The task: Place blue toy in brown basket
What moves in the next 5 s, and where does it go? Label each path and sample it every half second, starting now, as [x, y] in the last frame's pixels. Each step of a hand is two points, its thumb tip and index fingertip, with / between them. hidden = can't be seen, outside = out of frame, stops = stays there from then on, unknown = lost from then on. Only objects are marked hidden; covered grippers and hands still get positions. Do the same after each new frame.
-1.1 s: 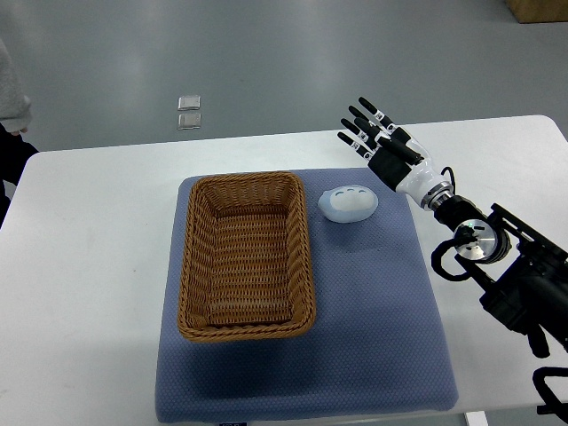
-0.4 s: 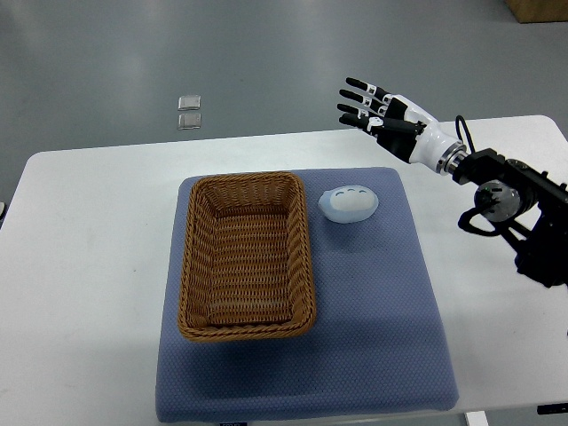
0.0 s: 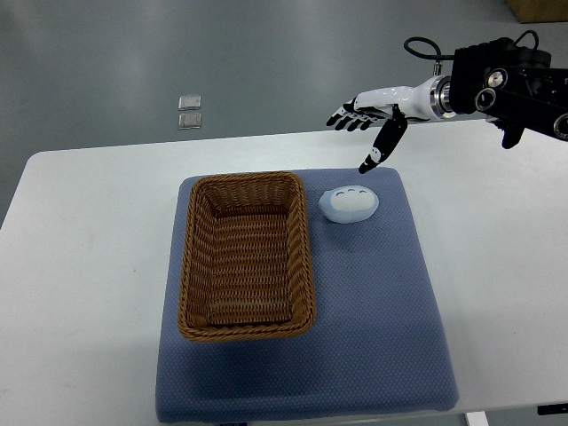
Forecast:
light blue plush toy: [348, 204] [348, 204] [349, 205] [355, 197] [321, 171] [249, 170] [244, 204] [252, 233] [252, 246] stops
five-fingered robot hand: [361, 170]/[328, 123] [363, 200]/[327, 157] [353, 221]/[322, 183] [354, 209]/[334, 181] [315, 177]/[299, 150] [244, 176]/[227, 146] [239, 211]/[223, 183] [247, 240]/[232, 212] [249, 254]/[226, 225] [214, 203]/[185, 164] [282, 103]/[280, 68]

